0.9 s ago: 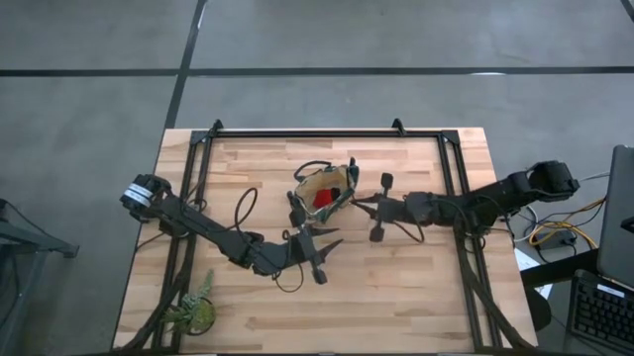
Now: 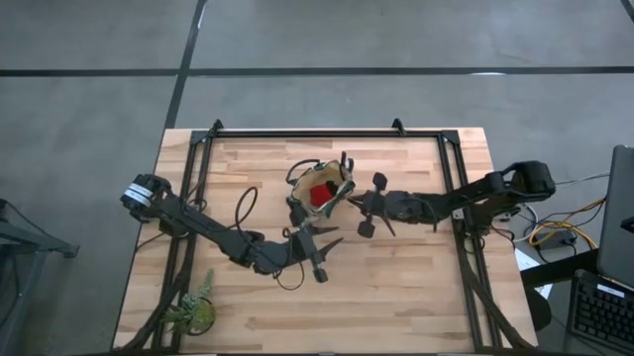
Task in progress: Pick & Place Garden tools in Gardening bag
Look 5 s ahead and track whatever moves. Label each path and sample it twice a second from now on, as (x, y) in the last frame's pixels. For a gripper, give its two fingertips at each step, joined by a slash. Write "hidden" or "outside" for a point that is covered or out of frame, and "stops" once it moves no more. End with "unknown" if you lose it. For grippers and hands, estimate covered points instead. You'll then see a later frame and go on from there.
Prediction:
robot's left gripper: (340, 226)/(344, 235) (340, 226)/(344, 236) (340, 232)/(341, 233) (328, 220)/(328, 220) (287, 215)/(287, 215) (268, 208)/(268, 208) stops
robot's right gripper: (347, 200)/(347, 200) (342, 203)/(344, 197) (353, 204)/(356, 193) (376, 218)/(376, 218) (386, 220)/(386, 219) (390, 220)/(390, 220) (394, 216)/(394, 216) (402, 213)/(402, 213) stops

